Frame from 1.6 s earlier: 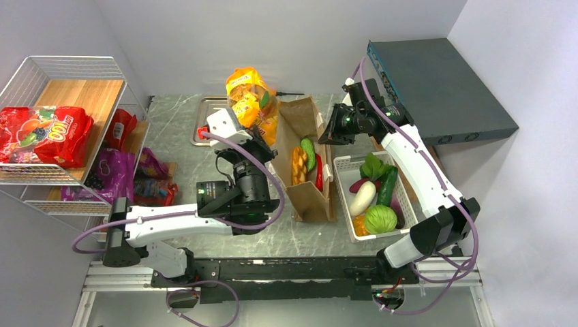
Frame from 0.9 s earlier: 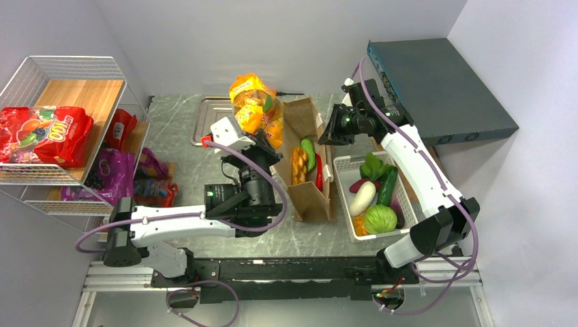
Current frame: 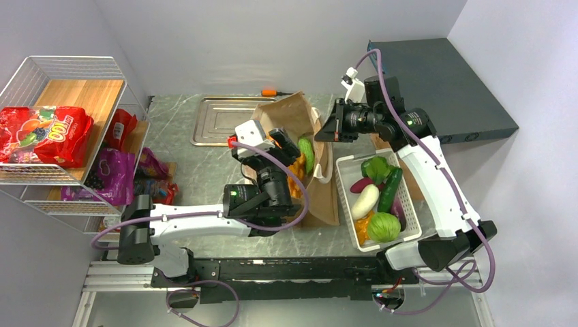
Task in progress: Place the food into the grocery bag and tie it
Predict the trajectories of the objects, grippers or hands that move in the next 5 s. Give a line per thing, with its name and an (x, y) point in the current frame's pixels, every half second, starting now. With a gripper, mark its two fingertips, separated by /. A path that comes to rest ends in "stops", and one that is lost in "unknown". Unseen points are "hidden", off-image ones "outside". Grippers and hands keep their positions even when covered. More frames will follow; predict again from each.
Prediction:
orange snack bag: (287, 172) (286, 176) (282, 180) (278, 182) (284, 182) stops
brown grocery bag with white handles: (299, 163) (304, 173) (305, 179) (301, 179) stops
robot's left gripper: (261, 137)/(282, 127) (256, 135)/(280, 125) (244, 129)/(268, 128) (269, 133)/(290, 141) (229, 98)/(244, 104) (177, 96)/(196, 105) (132, 105)/(158, 108) (107, 110)/(136, 109) (86, 115)/(115, 111) (67, 126)/(96, 119) (62, 138)/(92, 130)
robot's right gripper: (316, 137)/(316, 137) (315, 137)/(315, 137) (317, 137)/(317, 137) (316, 137)/(316, 137) (316, 142)/(316, 142) (311, 137)/(311, 137) (308, 138)/(308, 138) (308, 139)/(308, 139) (305, 141)/(305, 141) (302, 144)/(302, 144) (302, 145)/(302, 145)

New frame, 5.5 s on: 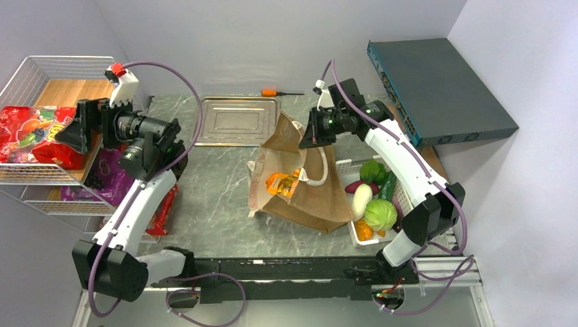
red snack bag: (41, 136) (38, 136) (38, 136) (49, 125) (88, 105) (89, 105) (89, 105) (86, 106) (85, 105) (97, 99) (134, 78)
robot's left gripper: (56, 135)/(90, 126) (54, 131)/(85, 122) (74, 133)/(75, 133) (89, 118)/(89, 118) (126, 101)/(138, 101) (119, 99)/(148, 101) (103, 100)/(131, 102) (102, 104)/(120, 106) (107, 104)/(107, 104) (116, 98)/(117, 98) (139, 75)/(140, 74)

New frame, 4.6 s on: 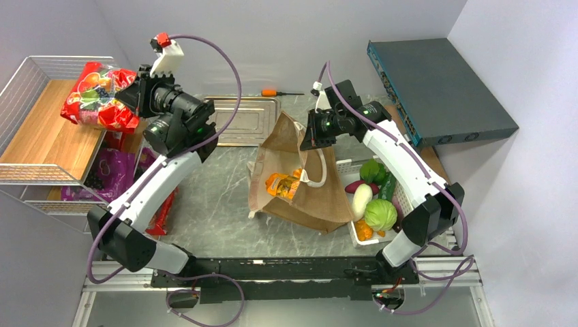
red snack bag: (101, 98) (146, 71) (225, 47) (230, 80) (232, 110) (242, 145) (258, 149) (274, 155) (286, 165) stops
robot's left gripper: (119, 93)/(119, 93) (155, 68)/(156, 68) (213, 61)/(214, 61) (216, 87)/(216, 88) (219, 110)/(219, 110) (233, 146)/(234, 146) (258, 151)/(258, 151) (262, 146)/(269, 147) (245, 136)/(271, 138) (224, 181)/(249, 178) (234, 207)/(252, 202)

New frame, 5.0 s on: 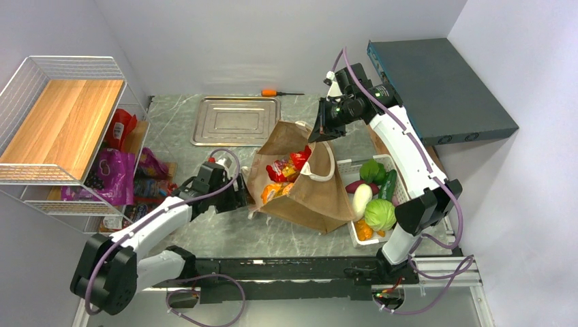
orange snack bag: (278, 191) (278, 191) (285, 184) (282, 179) (275, 179) (274, 179) stops
red snack bag: (289, 166) (289, 166) (290, 161) (285, 159) (281, 160) (278, 160) (276, 160) (275, 160) stops
brown grocery bag with white handles: (300, 178) (300, 178) (293, 171) (285, 166) (283, 166) (280, 167) (277, 168) (276, 168) stops
robot's left gripper: (235, 207)/(253, 202) (251, 204)/(258, 201) (256, 187)/(256, 187) (246, 158)/(246, 158) (245, 161)/(245, 161) (248, 161)/(248, 161) (246, 165)/(246, 165) (247, 163)/(247, 163) (245, 162)/(245, 162) stops
robot's right gripper: (310, 140)/(310, 140) (310, 140)/(310, 140) (309, 141)/(309, 141) (310, 144)/(310, 144) (309, 120)/(334, 131) (325, 86)/(329, 118) (312, 47)/(312, 83) (307, 41)/(306, 77) (306, 49)/(310, 79) (338, 80)/(346, 101) (321, 135)/(331, 150)

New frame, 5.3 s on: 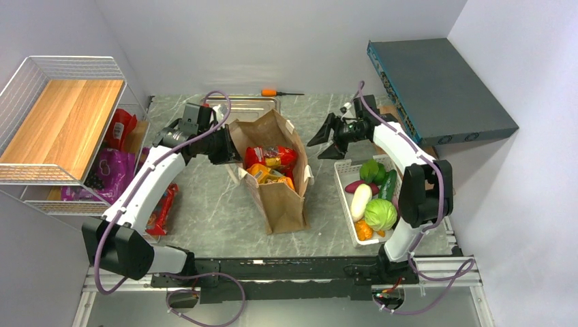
orange snack bag: (270, 178) (270, 178) (270, 178) (268, 179) (259, 182) (266, 179) stops
robot's left gripper: (241, 160)/(241, 160) (240, 160)/(240, 160) (241, 160)/(241, 160) (237, 157)/(243, 156) (221, 141)/(244, 136) (207, 155)/(231, 148) (207, 192)/(222, 183) (221, 196)/(228, 187) (233, 192)/(239, 181) (232, 190)/(237, 179) (236, 192)/(240, 183)
robot's right gripper: (308, 145)/(318, 157) (303, 161)/(310, 171) (301, 172)/(304, 177) (307, 154)/(308, 154) (319, 138)/(320, 139) (354, 125)/(355, 126) (360, 127)/(361, 128) (358, 130)/(359, 131) stops

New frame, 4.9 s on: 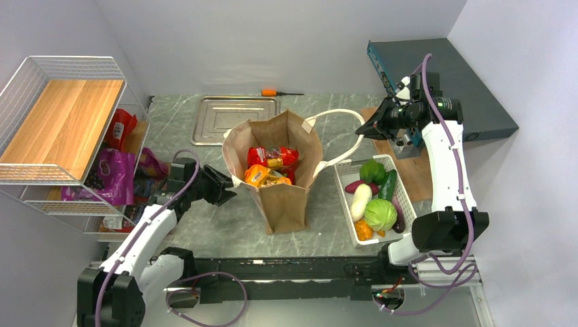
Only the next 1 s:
robot's left gripper: (235, 193)/(240, 183) (245, 185)/(246, 183) (223, 162)/(224, 162)

